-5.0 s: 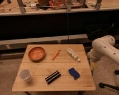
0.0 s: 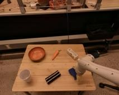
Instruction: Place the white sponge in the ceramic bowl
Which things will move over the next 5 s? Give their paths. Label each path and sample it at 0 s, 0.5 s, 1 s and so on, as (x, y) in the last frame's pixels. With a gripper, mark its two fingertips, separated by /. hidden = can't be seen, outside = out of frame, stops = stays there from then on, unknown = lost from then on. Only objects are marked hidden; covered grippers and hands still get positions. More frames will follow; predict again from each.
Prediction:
blue sponge: (74, 74) (74, 74) (73, 72) (73, 68) stops
robot's right gripper: (77, 80)/(73, 67) (77, 80)/(73, 68) (75, 78)/(73, 70) (72, 70)/(71, 69) (68, 66)/(67, 65) (65, 64)/(65, 63) (61, 62)/(60, 60) (70, 67)/(64, 59) (83, 70)/(70, 62) (86, 69)/(73, 65) (87, 68)/(74, 65)

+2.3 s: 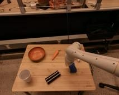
robot's right gripper: (66, 64)/(66, 64) (62, 62)/(61, 61) (64, 65)/(61, 59) (79, 69)/(69, 60) (85, 69)/(72, 64) (87, 69)/(74, 65) (86, 67)/(73, 64) (84, 67)/(71, 63) (82, 68)/(70, 65) (81, 68)/(69, 65) (79, 68)/(67, 65)

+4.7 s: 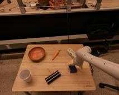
blue sponge: (73, 68) (73, 68) (73, 68) (73, 68) (73, 68) (73, 68) (73, 68) (72, 66) (70, 64) (67, 62) (64, 60)
robot's right gripper: (80, 68)/(69, 65) (78, 68)/(67, 66) (78, 69)/(67, 66) (78, 70)/(66, 67) (76, 70)/(67, 68) (73, 70)/(70, 69) (72, 69)/(71, 69) (71, 67)/(70, 67) (68, 65)/(67, 65) (66, 64)/(65, 64) (63, 62)/(62, 61)

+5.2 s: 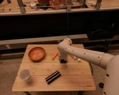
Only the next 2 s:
blue sponge: (63, 59) (60, 58) (57, 56) (53, 54) (49, 52)
robot's right gripper: (61, 61)/(60, 60) (59, 60)/(58, 60) (55, 58)/(54, 58) (51, 56)/(50, 56) (47, 54)/(46, 54)

